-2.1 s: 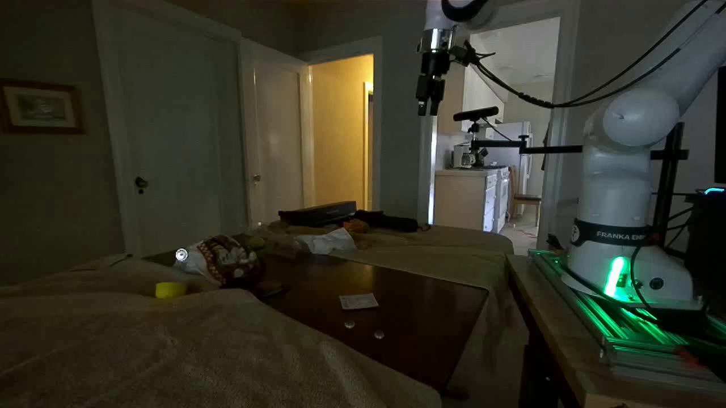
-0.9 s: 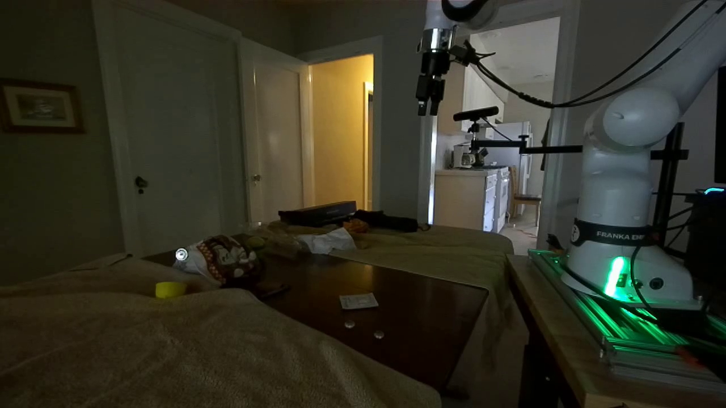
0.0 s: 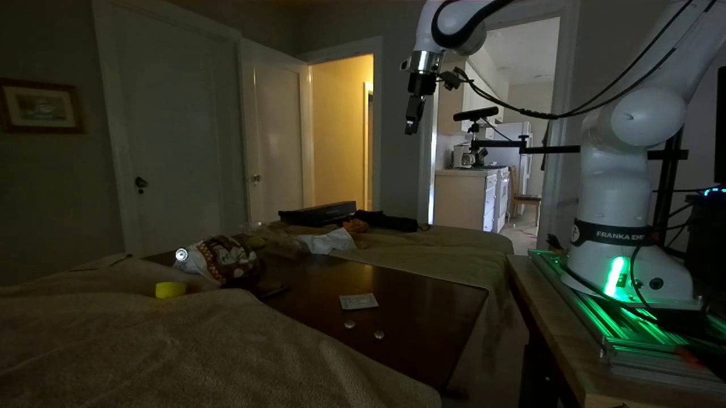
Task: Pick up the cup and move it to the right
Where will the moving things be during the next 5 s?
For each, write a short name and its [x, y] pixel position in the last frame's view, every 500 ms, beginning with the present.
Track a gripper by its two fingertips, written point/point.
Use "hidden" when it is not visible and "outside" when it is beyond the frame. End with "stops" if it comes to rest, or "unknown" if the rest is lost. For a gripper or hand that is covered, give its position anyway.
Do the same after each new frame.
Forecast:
gripper: [413, 133]/[408, 134] [408, 145]/[404, 148] [407, 146]/[402, 149] [392, 161]/[384, 166] [374, 174]/[364, 180] [353, 175]/[340, 181] [342, 175]/[326, 181] [340, 175]/[325, 181] [323, 179]/[306, 185] [303, 182]/[285, 187] [289, 188]/[269, 194]

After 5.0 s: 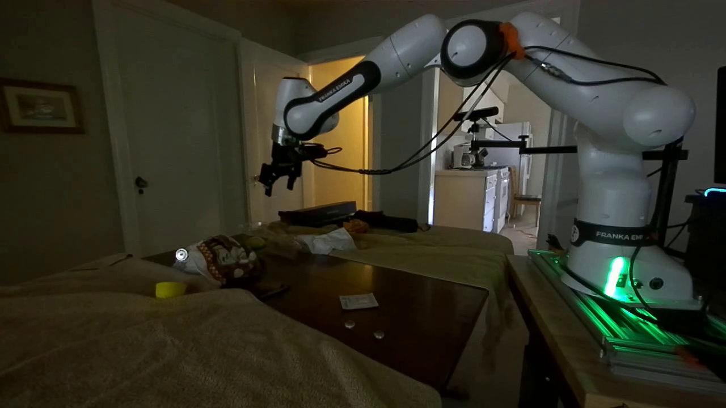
gripper: [289, 188]/[269, 194] [283, 194]/[261, 199] [286, 200]/[263, 206] [286, 203]/[263, 210] [288, 208]/[264, 214] [289, 209]/[265, 215] [289, 213]/[266, 218] [288, 218]/[264, 224] [288, 218]/[265, 224] [282, 217]/[258, 222] [278, 217]/[255, 221]

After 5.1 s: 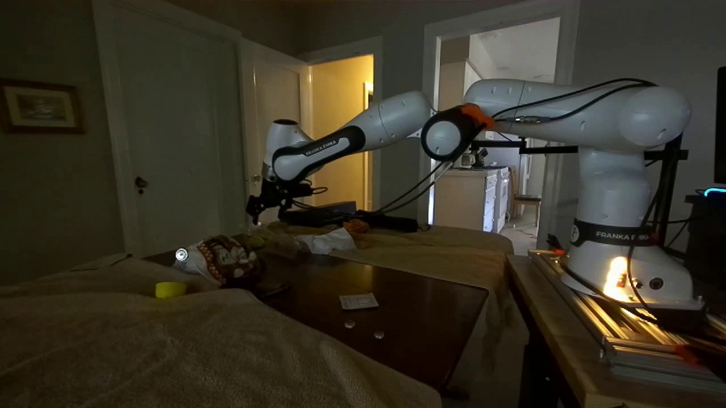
clear plastic cup with green logo: [256, 239] [257, 239] [258, 239] [260, 236] [259, 230] [259, 215] [266, 202] [285, 193] [308, 185] [330, 177] [342, 177]
gripper: [279, 218]/[256, 222] [282, 222]/[261, 228] [277, 227]/[268, 230] [271, 226]/[269, 226] [270, 220]/[268, 220] [270, 203]/[268, 204] [278, 188]/[276, 188] [293, 179]/[292, 179] [317, 171]/[316, 171] [340, 166]/[338, 166] [351, 165]/[349, 165]

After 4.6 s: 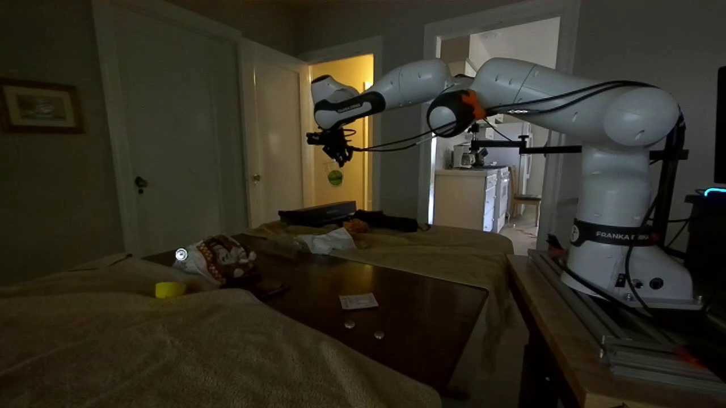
clear plastic cup with green logo: [335, 176] [344, 178] [352, 181] [347, 189] [341, 196] [340, 205] [340, 209] [341, 212] [342, 215] stops
gripper: [343, 165]/[341, 165] [353, 165]/[352, 165] [360, 172]/[359, 171] [354, 183]/[353, 183] [346, 187]/[345, 187] [347, 197]/[346, 197] [347, 202]/[346, 201] [348, 205]/[347, 204] [350, 209]/[349, 208] [346, 213]/[345, 213] [347, 211]/[337, 207]

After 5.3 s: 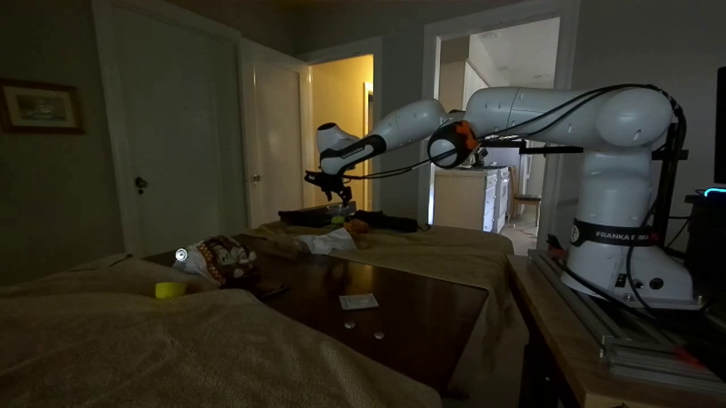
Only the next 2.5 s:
gripper: [345, 205]/[331, 199] [343, 190]/[325, 188] [344, 177]/[323, 179] [340, 178]/[319, 184] [334, 176]/[315, 185] [334, 158]/[316, 168]

